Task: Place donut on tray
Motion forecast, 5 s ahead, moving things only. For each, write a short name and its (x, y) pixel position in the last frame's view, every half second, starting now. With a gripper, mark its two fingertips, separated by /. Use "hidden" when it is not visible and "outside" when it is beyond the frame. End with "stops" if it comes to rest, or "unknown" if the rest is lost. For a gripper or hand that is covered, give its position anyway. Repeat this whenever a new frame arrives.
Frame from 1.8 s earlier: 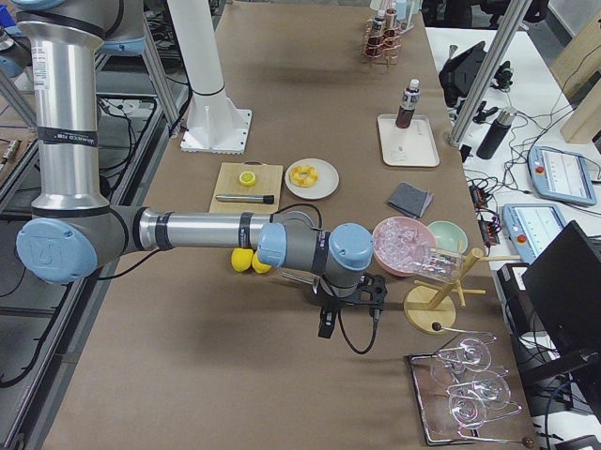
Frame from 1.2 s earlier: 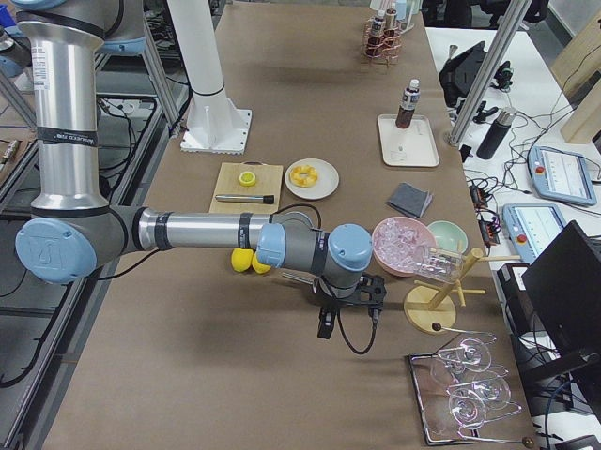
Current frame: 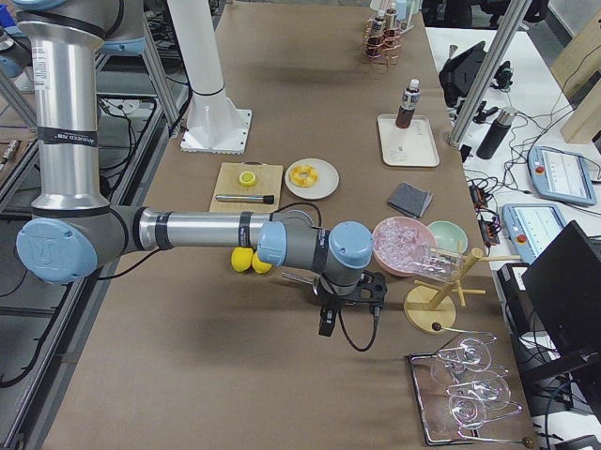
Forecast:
black robot gripper: (325, 336)/(329, 314) (325, 332)/(329, 311) (325, 329)/(329, 308) (327, 323)/(331, 302) (332, 306)/(335, 286) (329, 278)/(332, 259) (324, 246)/(327, 229) (321, 230)/(324, 214) (319, 225)/(322, 209) (312, 210)/(314, 195) (310, 209)/(312, 194)

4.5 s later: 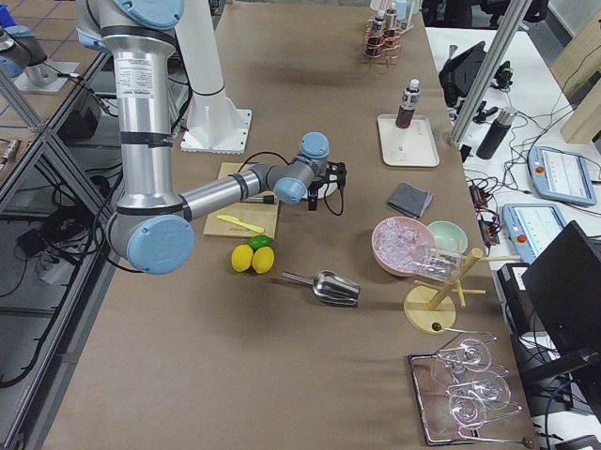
round white plate: (312, 179) (312, 179) (312, 179) (312, 179) (311, 175) (311, 172) (331, 162) (355, 151) (370, 147) (386, 142) (401, 138)
black robot gripper: (312, 210)/(315, 195) (310, 209)/(313, 194) (308, 208)/(311, 193) (306, 203)/(309, 194) (306, 200)/(309, 192) (306, 197)/(308, 190) (326, 188)/(328, 180) (349, 177)/(352, 170) (363, 171)/(366, 163) (378, 164)/(380, 157) (392, 157)/(395, 151)

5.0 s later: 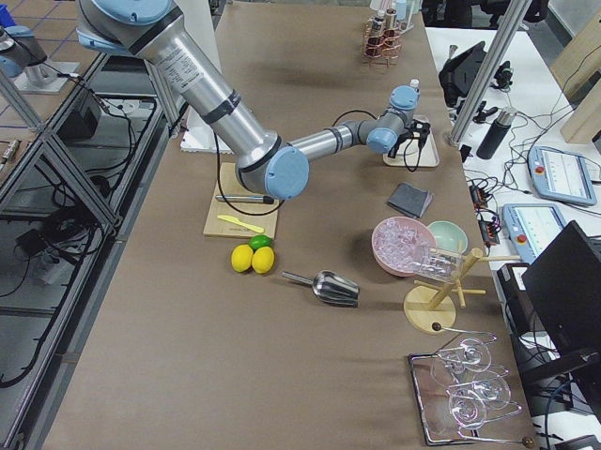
pink bowl of ice: (403, 246) (403, 246) (403, 246) (403, 246) (403, 246) (403, 246) (407, 259) (411, 273) stops
black robot gripper: (392, 157)/(394, 151) (401, 157)/(403, 150) (402, 156)/(404, 148) (402, 156)/(405, 147) (401, 158)/(404, 147) (401, 160)/(404, 146) (391, 204)/(394, 188) (380, 253)/(382, 235) (356, 251)/(358, 233) (333, 252)/(335, 234) (324, 293)/(328, 274)

